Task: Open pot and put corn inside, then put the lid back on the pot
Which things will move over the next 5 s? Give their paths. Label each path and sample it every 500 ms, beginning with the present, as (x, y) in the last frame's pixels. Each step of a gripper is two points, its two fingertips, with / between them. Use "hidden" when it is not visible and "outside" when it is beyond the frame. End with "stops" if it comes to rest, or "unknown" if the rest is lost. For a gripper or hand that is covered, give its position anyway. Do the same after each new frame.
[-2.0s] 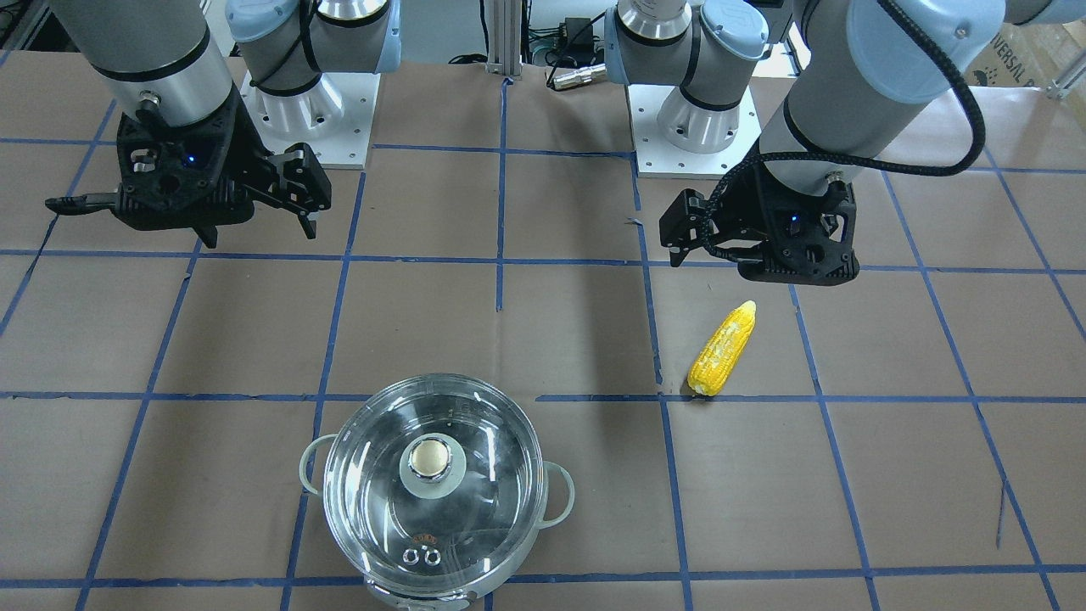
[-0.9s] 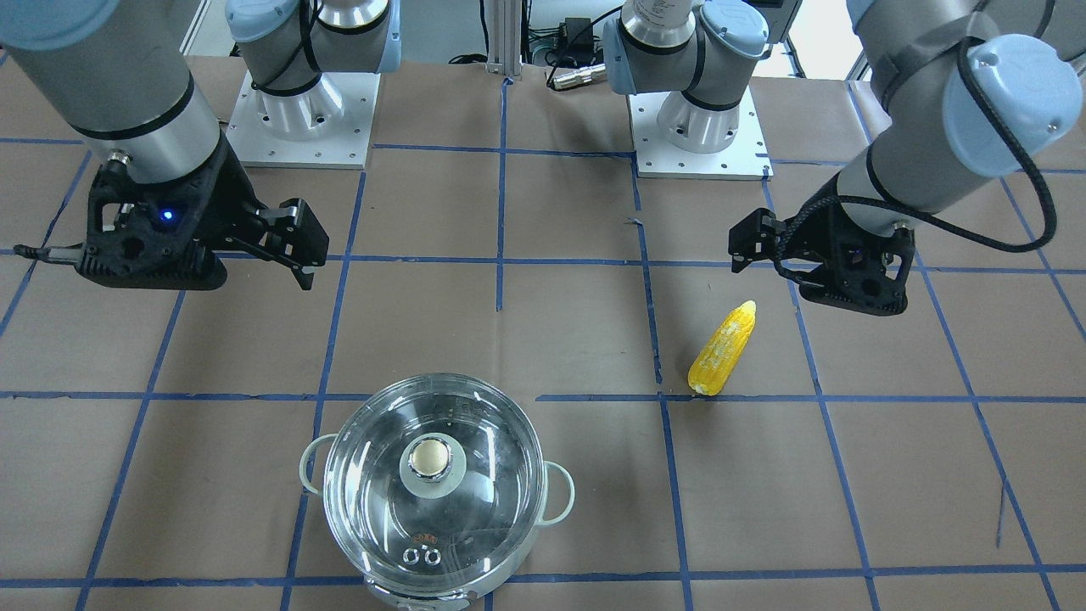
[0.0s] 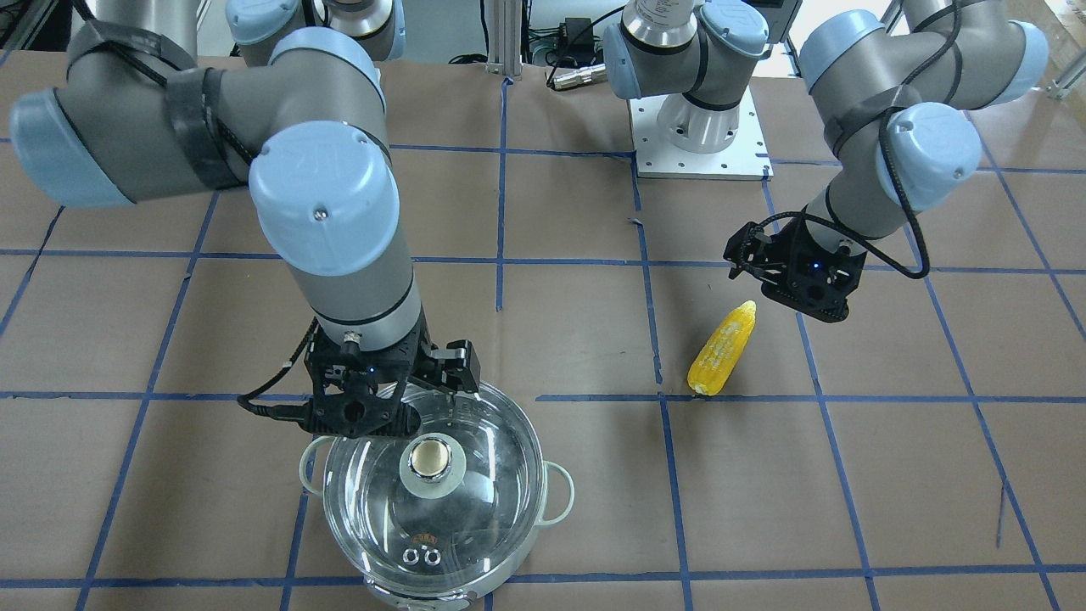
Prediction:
glass pot lid: (434, 482) (434, 482) (434, 482) (433, 481) (427, 470) (403, 458) (276, 432) (165, 409) (147, 406) (128, 404) (126, 404)
yellow corn cob: (721, 350) (721, 350) (721, 350) (721, 350) (721, 350) (721, 349) (718, 349) (711, 347) (674, 344) (637, 340) (545, 365)
robot's left gripper: (788, 304)/(730, 280) (772, 319)/(717, 298) (759, 324)/(707, 300) (755, 338)/(704, 312) (754, 350)/(704, 325) (747, 355)/(699, 330) (743, 359)/(697, 335) (722, 354)/(698, 344) (694, 347)/(677, 343) (654, 338)/(631, 336) (516, 409)/(495, 409)
robot's right gripper: (455, 409)/(373, 405) (465, 441)/(387, 435) (463, 456)/(394, 451) (463, 467)/(400, 462) (458, 464)/(415, 461) (430, 437)/(384, 435) (274, 407)/(223, 406) (176, 390)/(124, 390) (140, 388)/(89, 388) stops

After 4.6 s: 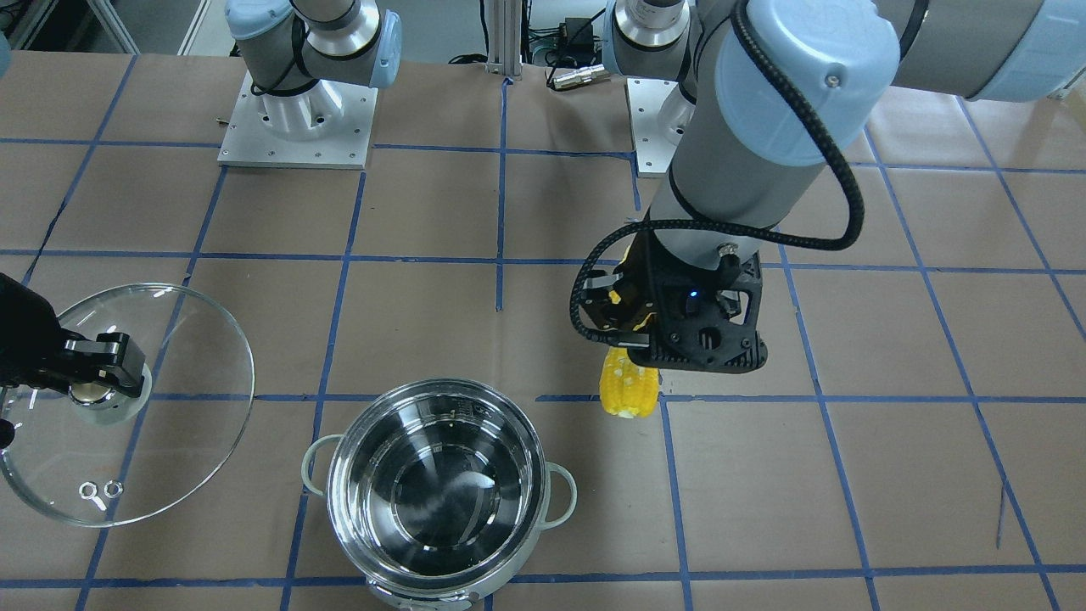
glass pot lid: (126, 404) (126, 404) (127, 404) (129, 405) (131, 406) (134, 407) (136, 407) (144, 407) (189, 408) (264, 422) (358, 448)
yellow corn cob: (631, 339) (530, 369) (429, 399) (438, 413) (445, 429) (447, 449) (455, 471) (464, 491) (455, 495) stops
robot's left gripper: (638, 345)/(615, 344) (496, 417)/(475, 417) (431, 416)/(412, 416) (445, 418)/(428, 417) (448, 427)/(430, 426) (451, 437)/(415, 437) (472, 438)/(395, 437) (505, 429)/(429, 423) (596, 398)/(504, 388) (694, 369)/(605, 357) (730, 387)/(645, 377)
robot's right gripper: (139, 387)/(89, 388) (140, 388)/(90, 388) (141, 388)/(91, 389) (143, 388)/(92, 389) (146, 389)/(95, 390) (149, 390)/(98, 391) (151, 391)/(100, 392) (151, 390)/(100, 391) (166, 389)/(115, 390) (284, 401)/(233, 402) (380, 431)/(332, 430)

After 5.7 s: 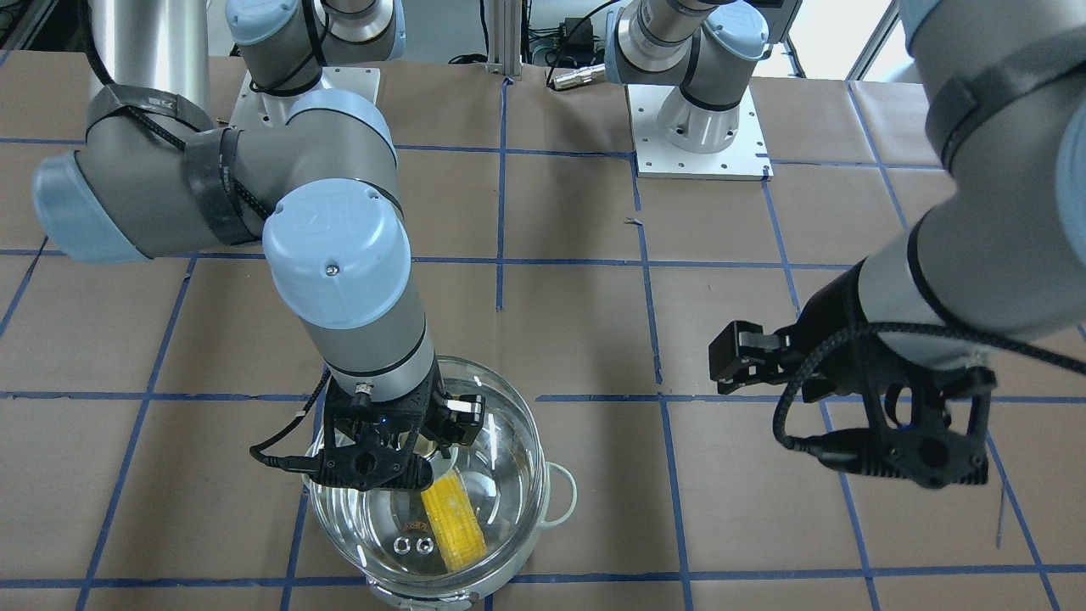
robot's left gripper: (803, 387)/(725, 380) (797, 231)/(725, 222) (784, 266)/(709, 255) (785, 253)/(707, 242) (790, 246)/(711, 235) (790, 238)/(711, 227) (788, 231)/(711, 221) (788, 232)/(710, 222) (785, 230)/(707, 221) (771, 226)/(694, 223) (770, 228)/(693, 225)
robot's right gripper: (446, 447)/(401, 445) (454, 451)/(410, 449) (458, 464)/(414, 462) (458, 465)/(415, 463) (459, 466)/(405, 463) (461, 467)/(378, 463) (451, 468)/(367, 466) (437, 463)/(352, 461) (378, 415)/(289, 416) (333, 372)/(245, 370) (297, 339)/(208, 334)

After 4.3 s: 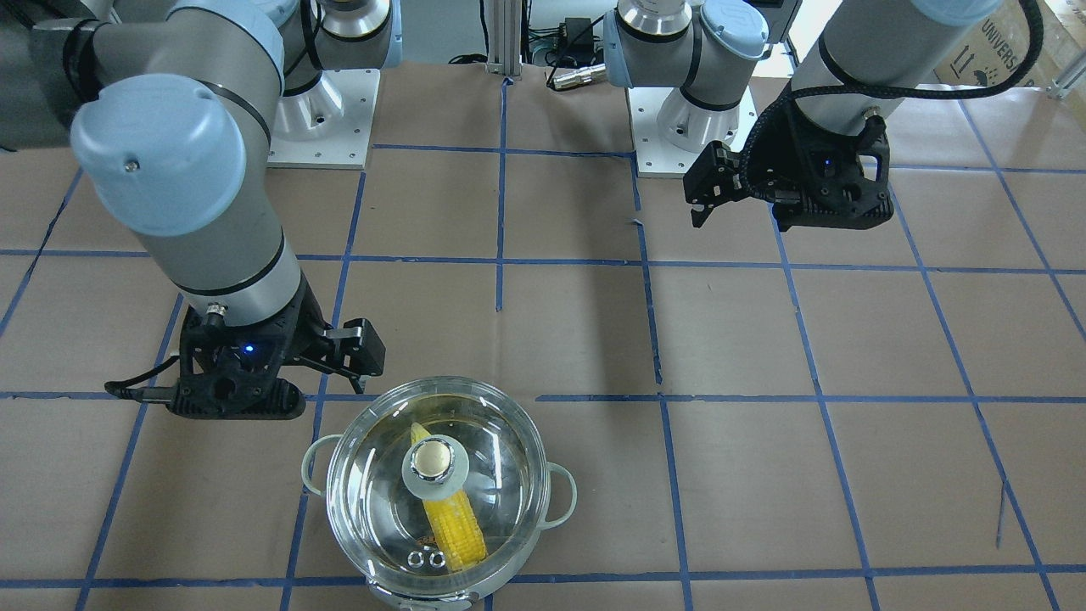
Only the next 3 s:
robot's right gripper: (359, 387)/(271, 387) (306, 355)/(218, 350) (289, 319)/(200, 315) (271, 319)/(181, 316) (272, 320)/(182, 318) (274, 316)/(184, 314) (281, 281)/(191, 277)

